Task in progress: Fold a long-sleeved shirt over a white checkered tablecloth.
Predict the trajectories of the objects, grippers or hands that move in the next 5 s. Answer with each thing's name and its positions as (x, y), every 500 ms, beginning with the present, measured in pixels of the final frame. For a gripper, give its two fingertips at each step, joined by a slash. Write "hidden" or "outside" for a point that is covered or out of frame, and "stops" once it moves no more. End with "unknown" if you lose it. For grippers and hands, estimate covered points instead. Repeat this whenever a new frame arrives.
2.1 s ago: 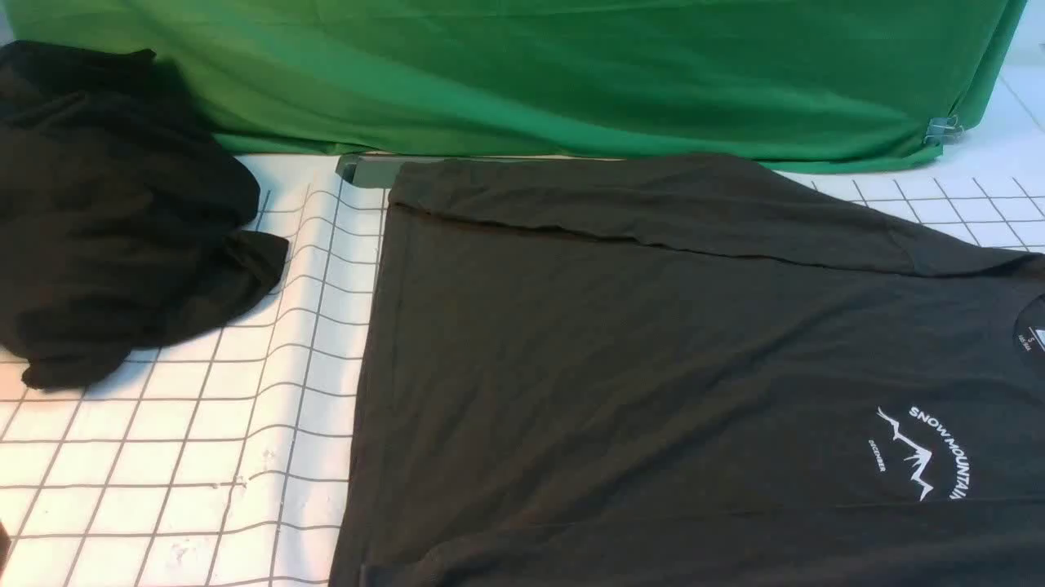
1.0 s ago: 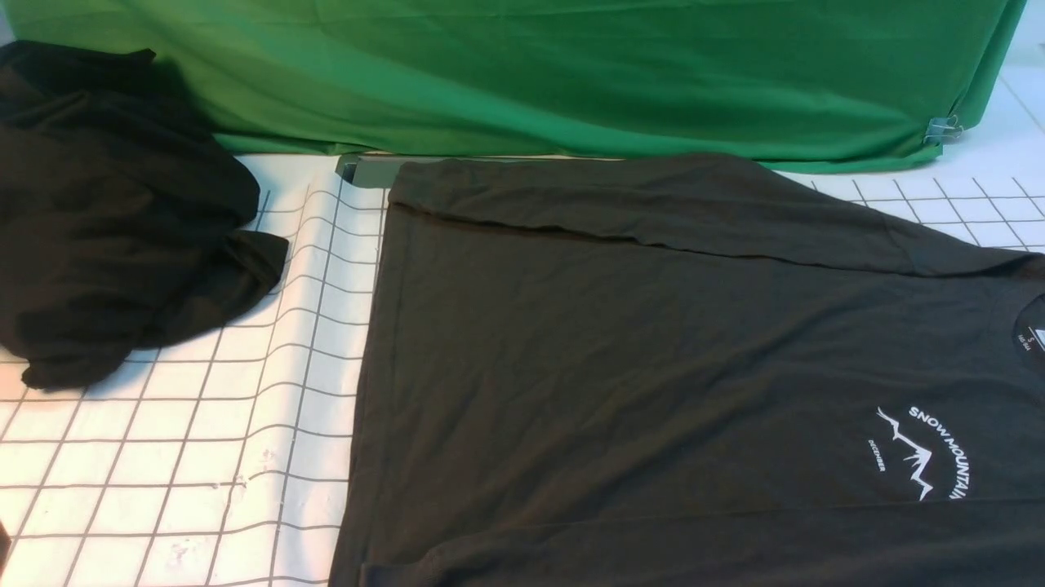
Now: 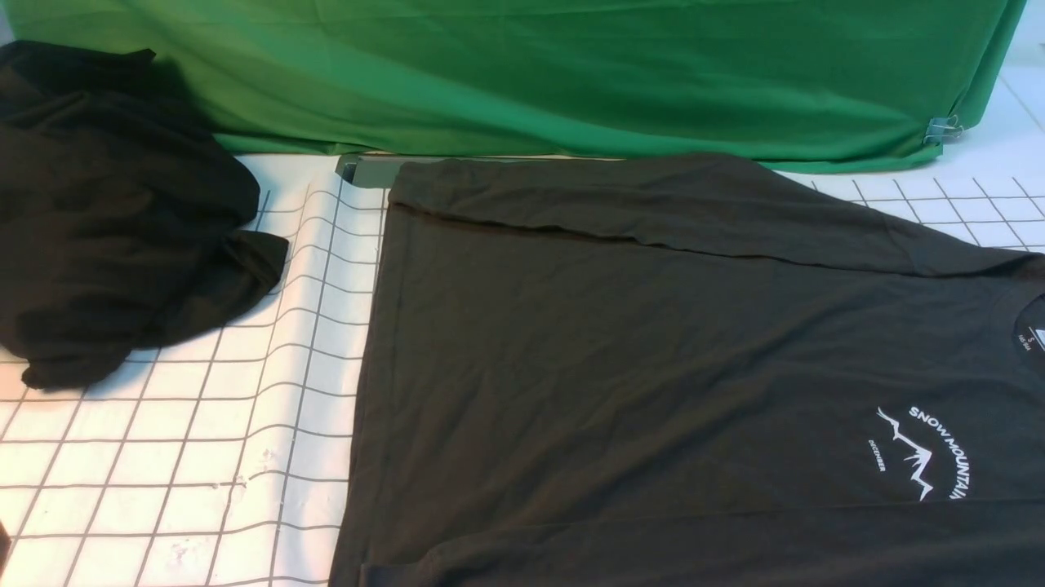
dark long-sleeved shirt: (702, 400) (702, 400) (702, 400) (702, 400) (702, 400) (702, 399) (702, 399) (702, 398) (697, 394) (686, 385) (686, 385)
robot's left gripper: outside outside (30, 492)/(30, 491) outside (248, 392)/(249, 392) outside (360, 574)/(399, 576) (385, 585)/(388, 585) (424, 288)/(427, 288) (414, 237)/(419, 234) (410, 189)/(439, 164)

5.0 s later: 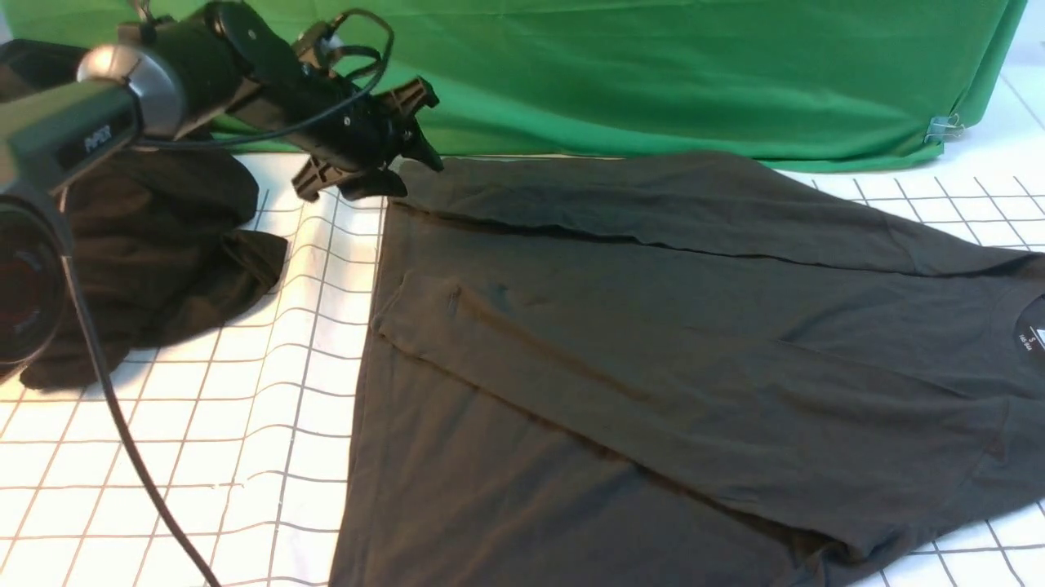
robot's left gripper: (408, 186)/(438, 163) (425, 218)/(447, 190) (438, 197)/(443, 191) (412, 102)/(414, 101) (385, 390)/(388, 389) (317, 407)/(365, 403) outside outside outside outside outside
robot's right gripper: outside outside outside outside outside outside (1023, 445)/outside (1015, 435)/outside (979, 429)/(1014, 423) outside/(849, 530) outside/(856, 544)

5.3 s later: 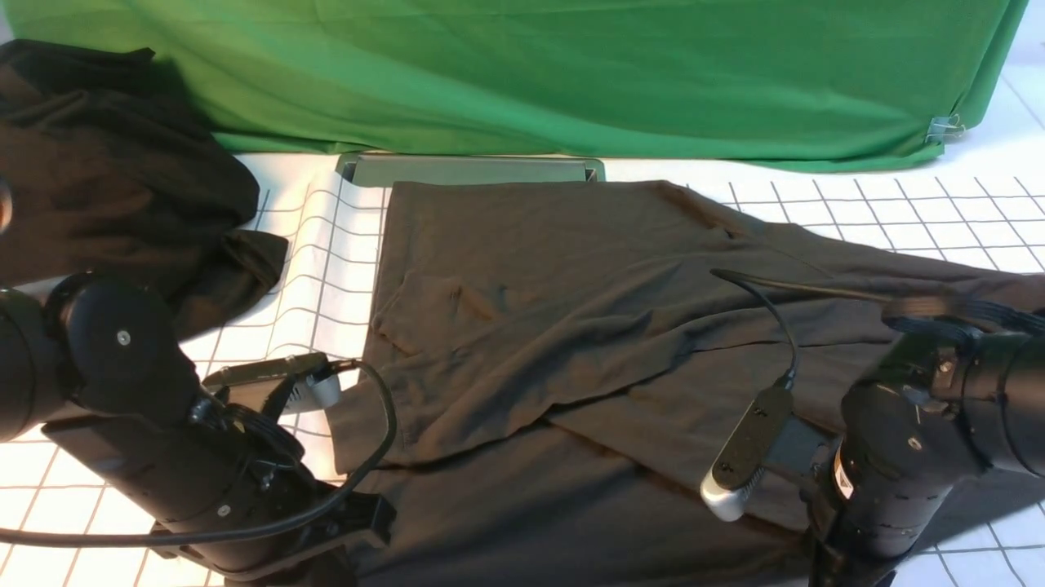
dark long-sleeved shirt: (679, 395) (683, 414) (691, 444) (683, 402) (673, 368) (672, 326) stops
robot's left gripper: outside (324, 566)/(327, 566) outside (360, 349)/(362, 348) (387, 257)/(389, 256) (394, 212)/(396, 211) (384, 222)/(389, 220) (356, 150)/(390, 132) (402, 180)/(403, 180) (420, 193)/(420, 192) (408, 202)/(433, 194)
robot's right gripper: (829, 579)/(845, 551) outside outside (844, 473)/(847, 471) (804, 310)/(807, 309) (770, 238)/(774, 236) (741, 252)/(765, 242) (874, 144)/(902, 131) outside outside outside

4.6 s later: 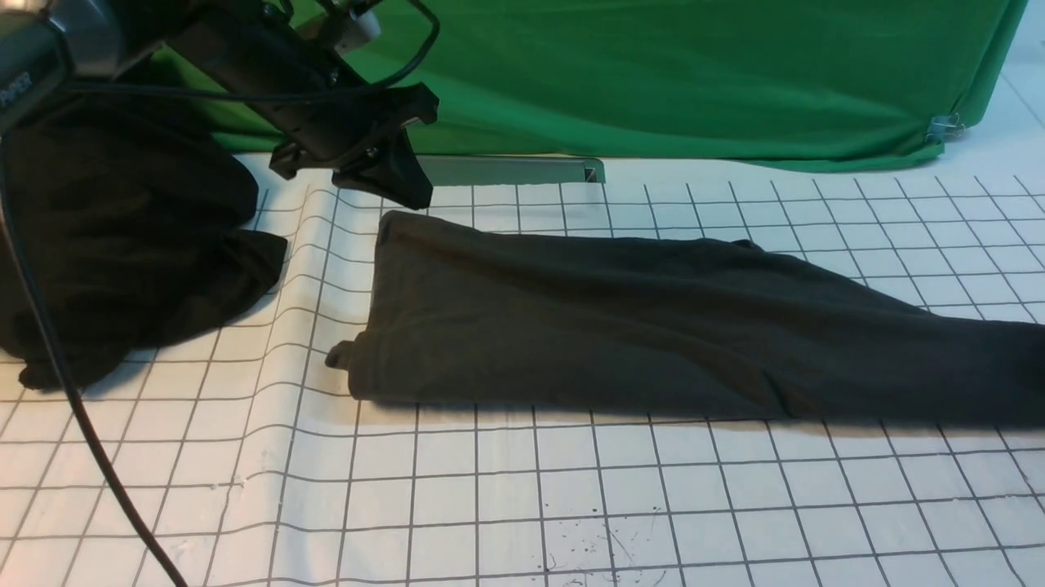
dark long-sleeved shirt: (673, 329) (673, 330) (685, 332) (727, 338) (719, 340) (677, 338) (635, 336) (632, 340) (632, 340) (632, 341) (640, 350)
robot's left gripper: (422, 196)/(423, 195) (404, 203)/(435, 194) (400, 208)/(438, 196) (415, 207)/(446, 196) (468, 407)/(468, 407) (443, 339)/(443, 339) (414, 255)/(415, 255) (413, 248)/(414, 248) (397, 356)/(429, 350) (424, 379)/(467, 372) (462, 404)/(463, 404)
robot's right gripper: outside outside outside outside outside (995, 185)/(1000, 186) (556, 212)/(564, 212) (488, 261)/(552, 266) (797, 368)/(880, 357) (759, 442)/(821, 433) (793, 440)/(799, 439)

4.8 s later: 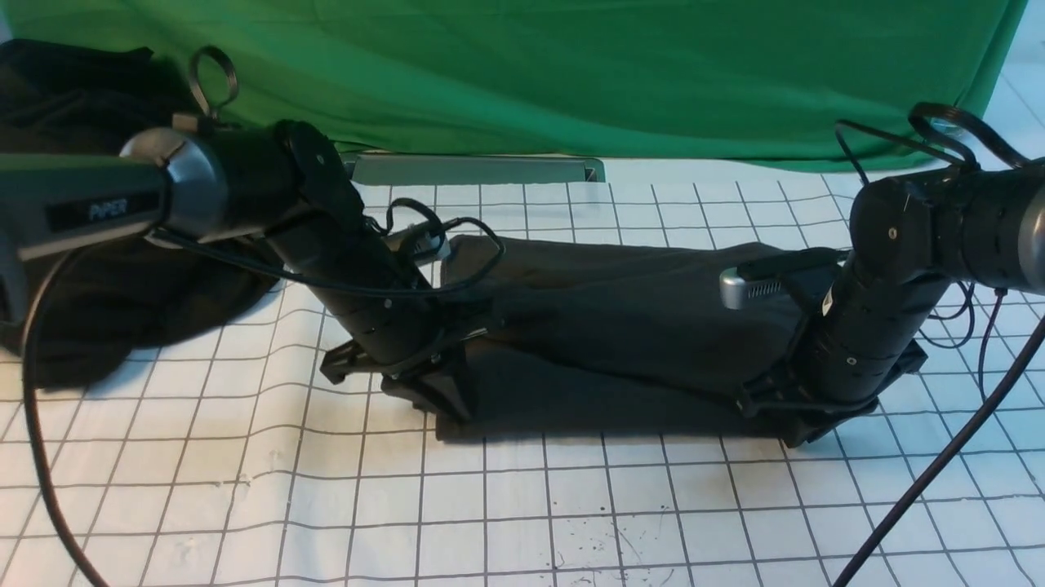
dark long-sleeved shirt: (632, 341) (653, 364) (663, 377) (667, 378) (656, 434) (654, 443) stops
robot's left gripper: (460, 411)/(471, 408) (450, 454)/(450, 453) (431, 450)/(462, 450) (466, 450)/(502, 449) (476, 540)/(478, 540) (469, 550)/(471, 550) (424, 471)/(462, 475) (401, 397)/(467, 406) (434, 382)/(447, 383) (418, 329)/(419, 329) (417, 354)/(418, 354)
robot's right gripper: (784, 437)/(798, 434) (829, 449)/(836, 448) (840, 488)/(847, 486) (838, 484)/(845, 483) (853, 503)/(860, 502) (852, 546)/(865, 544) (857, 547)/(917, 531) outside outside outside outside

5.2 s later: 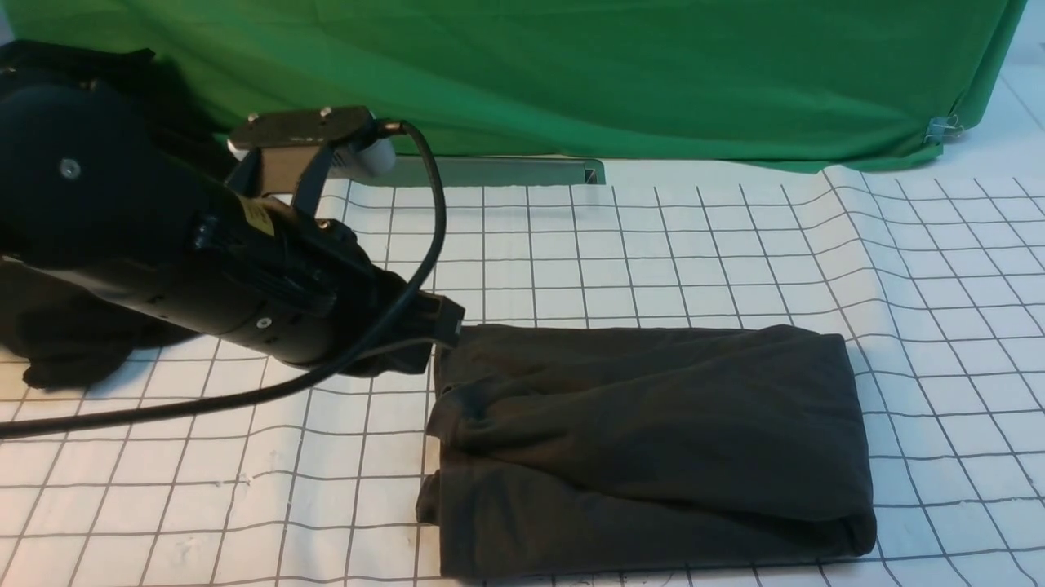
robot's left gripper: (417, 354)/(418, 354) (416, 356)/(417, 356) (416, 355)/(417, 355) (414, 353)/(415, 353) (386, 333)/(394, 334) (251, 373)/(265, 375) (250, 434)/(272, 438) (245, 397)/(272, 402) (39, 519)/(40, 519) (125, 393)/(126, 393) (96, 424)/(97, 424)

